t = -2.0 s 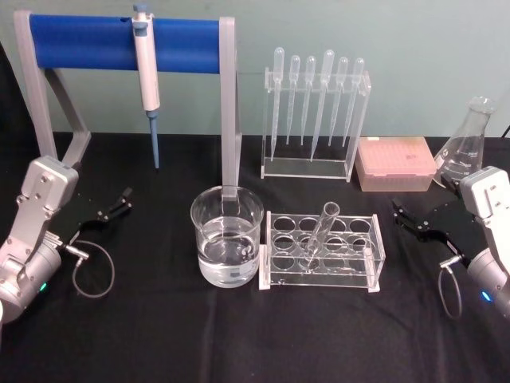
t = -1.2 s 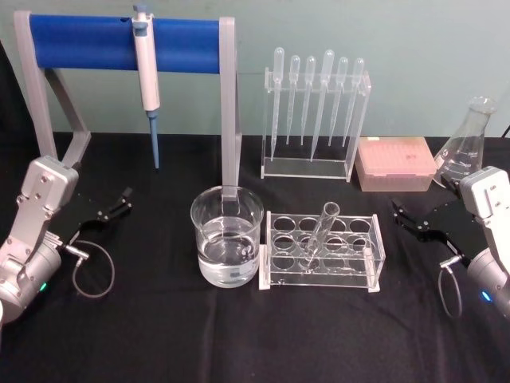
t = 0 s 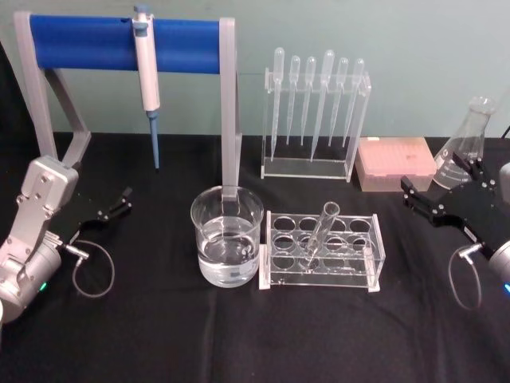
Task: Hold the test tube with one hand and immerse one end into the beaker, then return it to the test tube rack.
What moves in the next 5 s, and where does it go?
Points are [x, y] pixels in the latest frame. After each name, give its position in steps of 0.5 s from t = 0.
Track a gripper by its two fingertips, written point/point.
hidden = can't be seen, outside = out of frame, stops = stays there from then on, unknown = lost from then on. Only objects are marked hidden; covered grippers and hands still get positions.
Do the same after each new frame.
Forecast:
glass test tube: [319, 237] [319, 237] [319, 237] [319, 237] [319, 237] [319, 237] [319, 237] [318, 239] [321, 230] [331, 192] [336, 171]
robot's right gripper: [405, 185]/[454, 158] [393, 219]/[434, 183] [370, 264]/[394, 218] [334, 275]/[348, 224] [316, 262]/[329, 213] [312, 258]/[325, 210] [313, 248]/[322, 218] [318, 239]/[322, 226] [321, 229]/[324, 217] [330, 184]/[334, 171] [337, 162]/[340, 149]

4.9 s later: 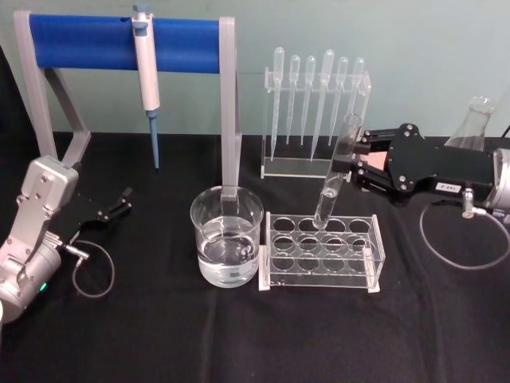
glass test tube: [335, 172] [336, 166] stops
robot's right gripper: [336, 165]/[339, 151] [337, 154]/[340, 140] stops

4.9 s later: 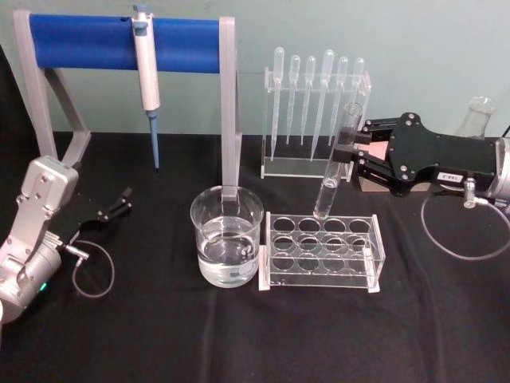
glass test tube: [337, 162] [337, 162] [337, 162] [337, 162] [337, 162] [337, 162] [329, 154] [310, 141] [274, 133] [251, 150] [240, 172]
robot's right gripper: [337, 155]/[340, 141] [337, 155]/[340, 141] [337, 155]/[340, 141] [337, 155]/[340, 141] [337, 155]/[340, 141] [337, 155]/[340, 141] [336, 154]/[339, 140] [309, 131]/[313, 117] [271, 119]/[274, 106] [244, 138]/[247, 125] [238, 166]/[240, 153]

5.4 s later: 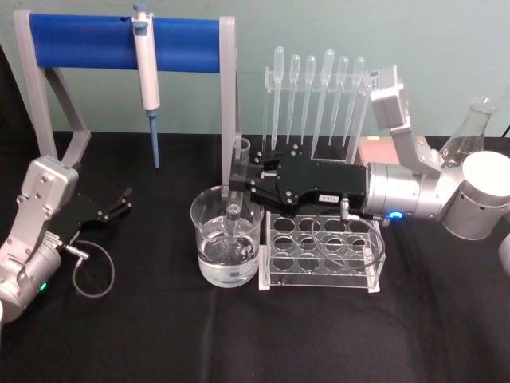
glass test tube: [236, 191] [238, 208] [239, 217] stops
robot's right gripper: [234, 184]/[236, 172] [235, 203]/[238, 191] [236, 214]/[238, 202] stops

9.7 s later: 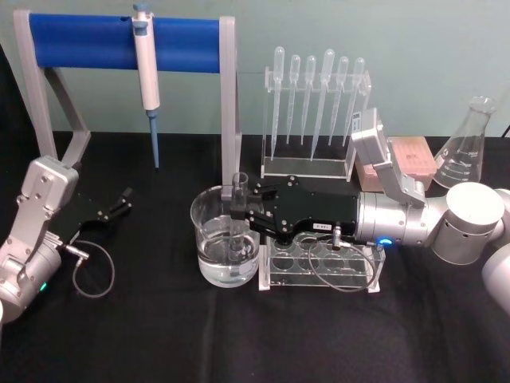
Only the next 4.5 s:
glass test tube: [237, 218] [237, 218] [240, 203] [242, 188] [251, 170] [284, 140] [329, 175] [338, 194] [325, 210] [319, 222]
robot's right gripper: [234, 214]/[237, 202] [234, 214]/[237, 202] [234, 214]/[237, 202] [235, 204]/[237, 192] [248, 154]/[252, 141] [288, 136]/[292, 123] [332, 169]/[336, 156] [337, 189]/[341, 176] [322, 202]/[327, 190] [317, 217]/[321, 205]

